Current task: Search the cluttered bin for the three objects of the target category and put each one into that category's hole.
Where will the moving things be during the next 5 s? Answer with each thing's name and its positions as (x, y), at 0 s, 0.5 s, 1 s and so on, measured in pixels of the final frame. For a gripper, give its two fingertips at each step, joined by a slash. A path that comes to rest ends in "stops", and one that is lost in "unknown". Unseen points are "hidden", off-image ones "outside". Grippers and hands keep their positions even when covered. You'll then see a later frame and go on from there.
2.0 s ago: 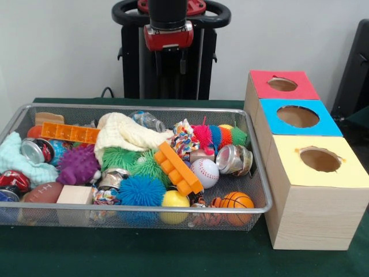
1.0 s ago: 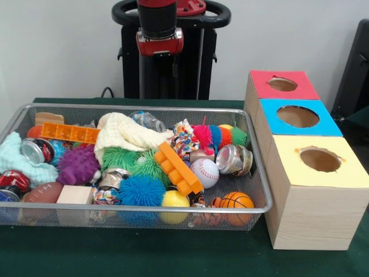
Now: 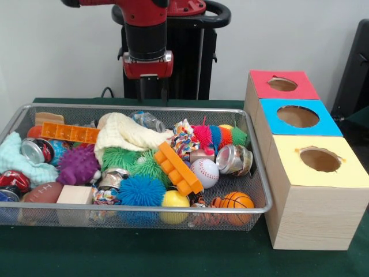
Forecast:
clear plastic bottle: (148, 122) (148, 122) (148, 122) (148, 122) (148, 122) (148, 122) (148, 122) (148, 122) (148, 122) (142, 119) (129, 120)
gripper: (160, 104)/(142, 105) (164, 113)/(145, 114) (176, 113)/(158, 114) (176, 114)/(158, 116) (149, 111)/(131, 111) (136, 109)/(117, 108) (152, 110)/(133, 110) (166, 112)/(148, 113) (170, 125)/(153, 126) (156, 127)/(138, 128) (136, 124)/(132, 124)

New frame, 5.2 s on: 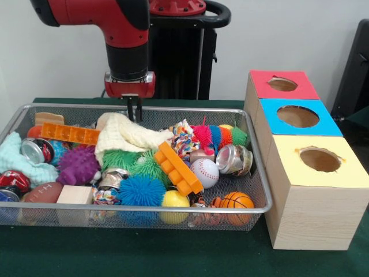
gripper: (134, 122)/(134, 122) (137, 118)/(137, 118) (132, 112)/(132, 112) (117, 92)/(117, 92) (114, 82)/(102, 81) (122, 83)/(104, 82) (144, 86)/(125, 86) (164, 90)/(146, 90) (168, 92)/(151, 94) (160, 95)/(143, 96) (151, 97)/(133, 98)

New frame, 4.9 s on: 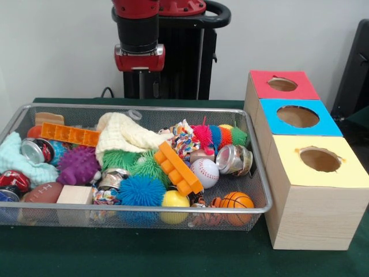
clear plastic bottle: (126, 120) (127, 120) (127, 121) (127, 121) (126, 121) (123, 121) (121, 121) (119, 121) (118, 122) hidden (100, 120)
gripper: (152, 96)/(134, 97) (150, 105)/(132, 106) (156, 111)/(139, 112) (150, 111)/(133, 112) (147, 114)/(129, 115) (143, 116)/(126, 116) (139, 116)/(122, 116) (137, 117)/(120, 118) (123, 122)/(123, 122) (117, 124)/(117, 124) (110, 119)/(110, 119)

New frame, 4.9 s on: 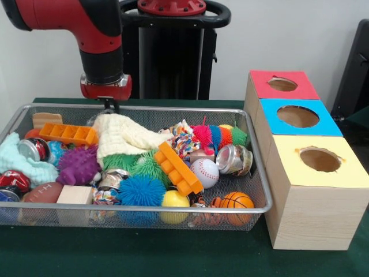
gripper: (113, 123)/(113, 123) (107, 113)/(107, 113) (106, 89)/(106, 89) (110, 73)/(110, 73) (120, 74)/(101, 72) (122, 82)/(103, 81) (121, 101)/(102, 100) (117, 116)/(97, 116) (127, 137)/(107, 136) (135, 150)/(114, 150) (124, 138)/(104, 138)

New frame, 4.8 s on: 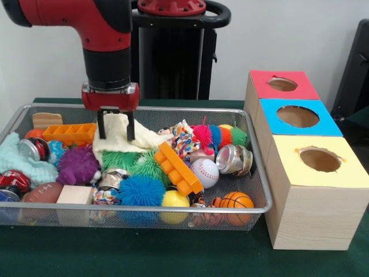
cream knitted cloth: (125, 137) (126, 130) (126, 134) stops
gripper: (124, 139)/(104, 139) (108, 105)/(88, 103) (112, 97)/(93, 96) (125, 99)/(105, 97) (136, 105)/(118, 105) (131, 107)/(114, 107) (118, 104)/(100, 104) (118, 104)/(101, 104) (126, 104)/(108, 104) (135, 106)/(118, 107) (134, 107)/(117, 107)

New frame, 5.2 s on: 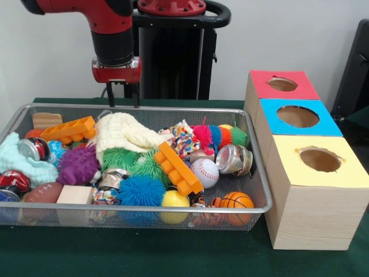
clear plastic bottle: (100, 123) (100, 123) (100, 123) (102, 122) (102, 119) (100, 120) (90, 120) (88, 119) (88, 118) (90, 120) (91, 120)
gripper: (132, 107)/(115, 107) (121, 109)/(104, 109) (119, 115)/(101, 115) (132, 121)/(114, 121) (131, 125)/(131, 125) (125, 131)/(125, 131) (129, 134)/(112, 135) (127, 125)/(110, 127) (119, 105)/(101, 106) (113, 94)/(95, 94) (120, 96)/(101, 97)

